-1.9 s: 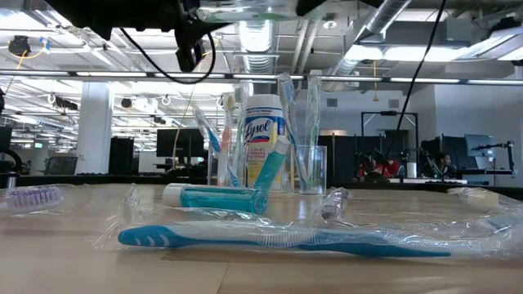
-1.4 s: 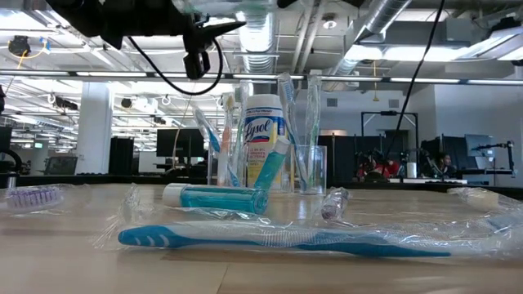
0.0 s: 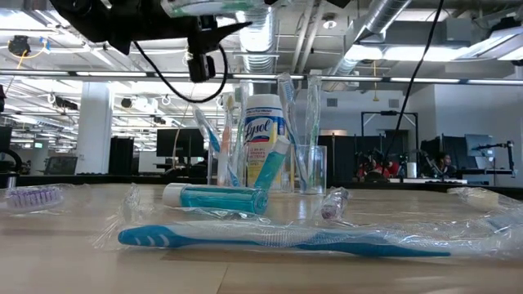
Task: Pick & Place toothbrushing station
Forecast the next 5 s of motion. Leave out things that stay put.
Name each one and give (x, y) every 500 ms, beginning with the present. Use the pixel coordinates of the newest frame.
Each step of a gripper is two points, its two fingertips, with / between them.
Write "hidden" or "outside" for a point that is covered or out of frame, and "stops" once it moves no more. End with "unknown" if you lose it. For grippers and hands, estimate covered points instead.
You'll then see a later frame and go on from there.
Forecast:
green toothbrush in plastic wrapper: (229, 3) (230, 1) (224, 10) (227, 19) (224, 28) (205, 28) (200, 35) (217, 53) (233, 70) (238, 80) (243, 91)
robot's left gripper: (252, 20)/outside (262, 3)/outside (260, 5)/outside (260, 5)/(260, 2) (252, 31)/(252, 29) (224, 24)/(224, 22) (215, 24)/(215, 23) (234, 52)/(235, 51) (253, 68)/(254, 68) (255, 76)/(256, 75) (260, 75)/(261, 74)
robot's right gripper: (268, 3)/(268, 3) (268, 3)/(268, 3) (267, 3)/(267, 2) (287, 7)/outside (325, 26)/(323, 17) (330, 38)/(331, 30) (330, 46)/(334, 39) stops

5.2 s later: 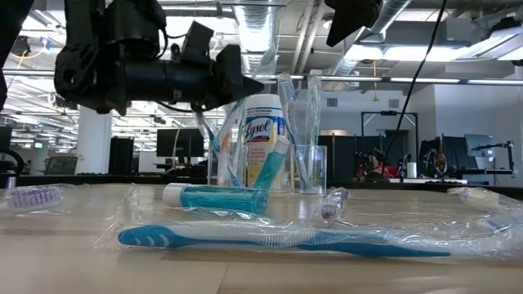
green toothbrush in plastic wrapper: (245, 96) (245, 96) (244, 103) (243, 108) (242, 111) (242, 114) (245, 123) (248, 132) (248, 132) (248, 131) (242, 121)
robot's left gripper: (262, 87)/(263, 86) (262, 84)/(264, 83) (262, 88)/(264, 87) (255, 99)/(259, 95) (254, 97)/(260, 92) (237, 80)/(242, 76) (228, 55)/(229, 53) (229, 56)/(229, 54) stops
robot's right gripper: (328, 45)/(332, 38) (328, 45)/(332, 38) (328, 45)/(332, 38) (328, 45)/(332, 38) (328, 45)/(332, 38) (328, 45)/(332, 38) (329, 46)/(333, 39) (335, 73)/(337, 65) (319, 89)/(321, 81) (303, 92)/(306, 84) (281, 93)/(284, 86)

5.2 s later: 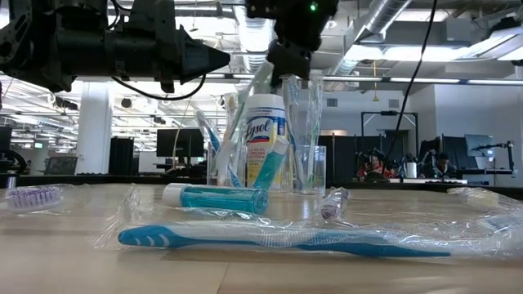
green toothbrush in plastic wrapper: (240, 117) (231, 117) (226, 119) (223, 122) (220, 125) stops
robot's left gripper: (229, 60)/(230, 58) (229, 61)/(230, 59) (233, 74)/(234, 73) (233, 90)/(234, 89) (228, 96)/(229, 96) (221, 69)/(222, 67) (202, 81)/(201, 79) (171, 91)/(169, 87) (173, 143)/(166, 138) (191, 179)/(179, 178) (188, 181)/(173, 179)
robot's right gripper: (272, 86)/(274, 79) (253, 88)/(257, 83) (241, 86)/(246, 82) (246, 72)/(251, 67) (264, 47)/(269, 44) (280, 49)/(284, 45) (284, 46)/(287, 43) (286, 50)/(288, 49) stops

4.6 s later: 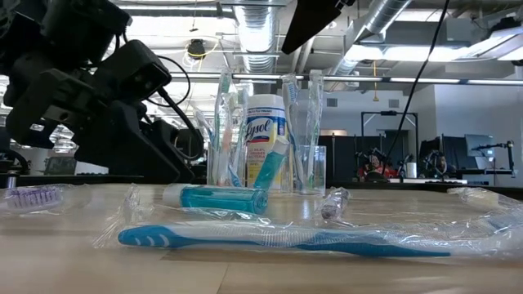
small teal mouthwash bottle: (216, 198) (216, 198) (216, 198) (216, 198) (216, 198) (216, 198) (216, 198) (218, 199) (224, 199) (222, 189) (214, 162)
robot's left gripper: (192, 180)/(179, 179) (188, 181)/(174, 179) (188, 181)/(173, 180) (187, 182)/(173, 180) (187, 182)/(173, 180) (188, 183)/(175, 181) (190, 187)/(175, 187) (192, 205)/(176, 209) (192, 214)/(175, 218) (188, 208)/(178, 210) (186, 168)/(180, 165)

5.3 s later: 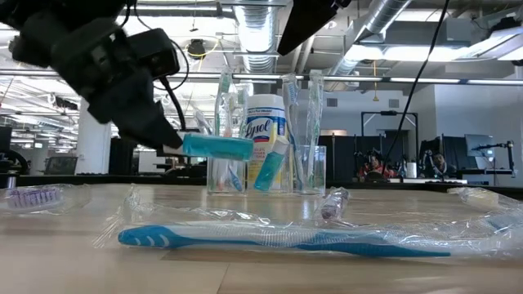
small teal mouthwash bottle: (209, 146) (233, 109) (239, 107) (236, 87) (238, 78) (238, 78) (238, 78) (242, 79) (246, 81) (251, 75) (261, 41)
robot's left gripper: (182, 154)/(180, 148) (202, 115)/(204, 104) (207, 113)/(211, 100) (207, 87)/(210, 71) (205, 82)/(208, 65) (205, 82)/(208, 65) (204, 81)/(207, 64) (204, 82)/(207, 63) (206, 81)/(206, 60) (214, 79)/(211, 61) (218, 34)/(215, 19)
robot's right gripper: (280, 54)/(283, 53) (264, 38)/(265, 40) (260, 44)/(259, 46) (236, 70)/(236, 70) (237, 79)/(237, 78) (253, 91)/(252, 89) (260, 94)/(259, 92) (261, 93)/(260, 92) (267, 95)/(266, 94) (276, 98)/(275, 97) (291, 75)/(289, 75)

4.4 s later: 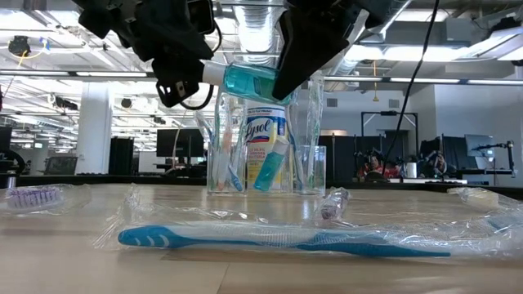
small teal mouthwash bottle: (249, 82) (259, 48) (270, 14) hidden hidden hidden hidden hidden hidden hidden hidden
robot's left gripper: (213, 80)/(210, 61) (223, 44)/(219, 28) (217, 13)/(213, 0) outside outside outside outside outside outside outside outside
robot's right gripper: (275, 97)/(273, 96) (291, 84)/(289, 84) (273, 3)/(272, 7) outside outside outside outside outside outside outside outside/(268, 1)

